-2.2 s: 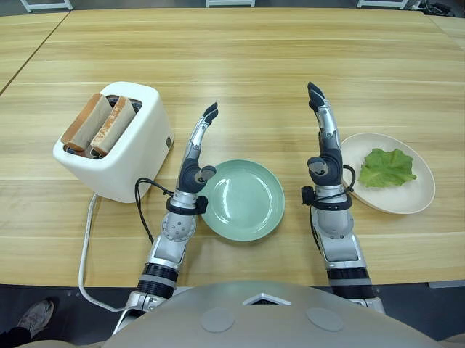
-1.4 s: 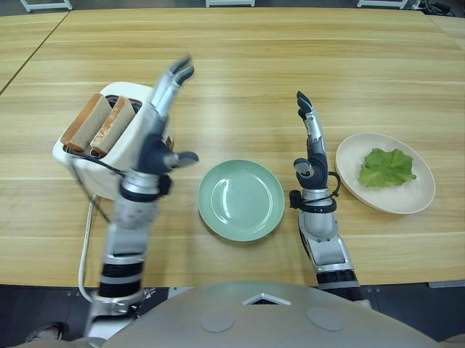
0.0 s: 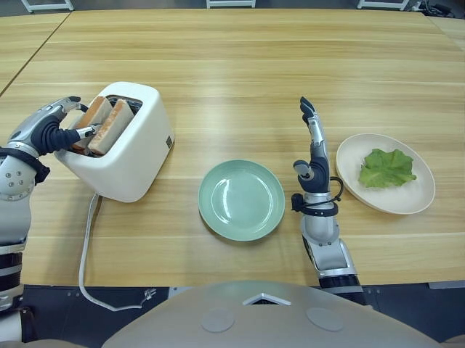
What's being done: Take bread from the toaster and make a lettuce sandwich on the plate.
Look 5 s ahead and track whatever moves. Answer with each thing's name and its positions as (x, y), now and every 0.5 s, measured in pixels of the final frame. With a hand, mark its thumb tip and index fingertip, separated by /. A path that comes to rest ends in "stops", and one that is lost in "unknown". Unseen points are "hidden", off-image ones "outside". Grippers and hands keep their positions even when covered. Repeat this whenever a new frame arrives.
slice of bread: (97, 134) (99, 135) (102, 133) (99, 132) (97, 132) (95, 115) (120, 66) (167, 83) (218, 153) (248, 195) (244, 196)
slice of bread: (118, 137) (121, 139) (121, 140) (119, 139) (116, 139) (119, 138) (126, 138) (129, 139) (130, 139) (131, 139) hidden
white toaster: (116, 142) (116, 142) (116, 142) (116, 143) (116, 145) (118, 144) (122, 143) (125, 143) stops
left robot hand: (100, 128)/(87, 109) (100, 128)/(88, 109) (101, 128)/(94, 104) (100, 127)/(91, 105) (99, 127)/(88, 106) (97, 109)/(85, 85) (114, 57)/(94, 32) (161, 71)/(142, 50) (219, 137)/(208, 123) (245, 156)/(246, 145) (222, 100)/(239, 92)
right robot hand: (297, 165)/(302, 98) (299, 167)/(304, 97) (299, 167)/(304, 97) (299, 168)/(304, 99) (299, 170)/(304, 101) (299, 170)/(304, 102) (304, 163)/(311, 94) (325, 161)/(336, 101) (356, 166)/(368, 121) (375, 171)/(384, 134) (376, 174)/(373, 139)

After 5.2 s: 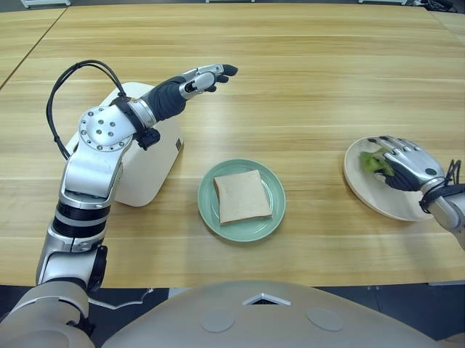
slice of bread: (242, 196) (241, 196) (240, 196) (240, 196) (240, 196) (240, 196) (240, 196) (240, 196) (239, 192) (238, 188) (238, 184)
slice of bread: hidden (130, 138) (129, 137) (127, 135) (125, 133) (164, 151) (202, 169) (241, 188) (239, 184) (237, 181) (236, 178)
green lettuce leaf: (379, 163) (268, 185) (242, 191) (236, 193) (230, 195) (230, 196) (230, 196) (230, 197) (228, 193) (226, 189) (226, 185)
green plate: (241, 200) (241, 200) (241, 200) (241, 200) (241, 200) (241, 200) (241, 200) (241, 200) (240, 196) (238, 192) (237, 189)
left robot hand: (214, 78)/(236, 70) (145, 23)/(176, 12) (130, 45)/(152, 28) (130, 87)/(137, 62) (129, 129)/(121, 96) (168, 142)/(166, 116) (206, 155)/(210, 137) (245, 167)/(255, 157) (246, 141)/(259, 128) (248, 114)/(263, 99) (229, 152)/(242, 142)
right robot hand: (376, 175)/(369, 141) (273, 203)/(262, 179) (254, 210)/(242, 179) (257, 212)/(244, 169) (260, 213)/(246, 159) (275, 202)/(261, 143) (289, 190)/(276, 126) (304, 178)/(291, 110) (288, 209)/(268, 148) (272, 239)/(245, 187) (269, 252)/(246, 219)

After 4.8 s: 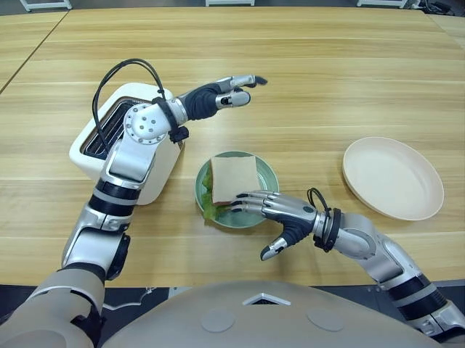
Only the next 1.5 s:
slice of bread: (238, 185) (239, 183) (249, 170) (251, 146)
slice of bread: (235, 178) (237, 178) (248, 165) (250, 141)
green lettuce leaf: (225, 186) (226, 184) (236, 170) (239, 146)
green plate: (237, 189) (238, 189) (248, 173) (251, 149)
left robot hand: (248, 98)/(266, 81) (200, 232)/(206, 232) (209, 221)/(217, 217) (233, 166)/(240, 152)
right robot hand: (262, 257)/(232, 210) (278, 245)/(268, 233) (265, 236)/(258, 225) (267, 185)/(262, 174)

